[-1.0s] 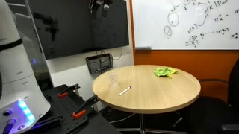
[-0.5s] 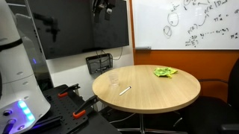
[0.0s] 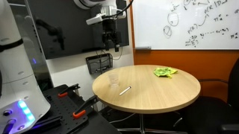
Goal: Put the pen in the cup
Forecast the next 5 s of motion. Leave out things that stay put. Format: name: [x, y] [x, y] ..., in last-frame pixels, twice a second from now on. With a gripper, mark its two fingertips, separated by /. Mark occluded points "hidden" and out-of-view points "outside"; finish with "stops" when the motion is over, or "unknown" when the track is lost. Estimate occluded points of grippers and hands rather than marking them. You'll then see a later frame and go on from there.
white pen with black tip: [125, 91] [125, 91] [125, 91] [125, 91] [125, 91] [125, 91] [125, 91] [125, 89] [126, 80] [122, 73] [118, 67]
gripper: [117, 51]/[108, 50] [119, 67]/[111, 65] [120, 70]/[112, 68] [121, 72]/[112, 70] [127, 78]/[119, 76] [131, 87]/[123, 84] [133, 89]/[127, 88] [130, 88]/[128, 88] [132, 80]/[131, 80] [124, 70]/[122, 70] [120, 67]/[118, 67]

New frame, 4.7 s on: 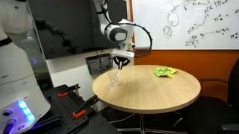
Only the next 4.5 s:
white pen with black tip: [119, 70] [117, 65] [116, 64] [114, 64] [110, 63] [112, 65] [114, 68] [114, 75] [114, 79] [114, 79]
gripper: [121, 69]/[119, 69] [119, 64]/[117, 64] [118, 64]/[116, 63] [116, 61]/[114, 61] [111, 62]/[109, 61] [112, 62]/[110, 62] [115, 65]/[114, 64] [117, 67]/[112, 67] [115, 66]/[105, 63] [112, 65]/[102, 62]

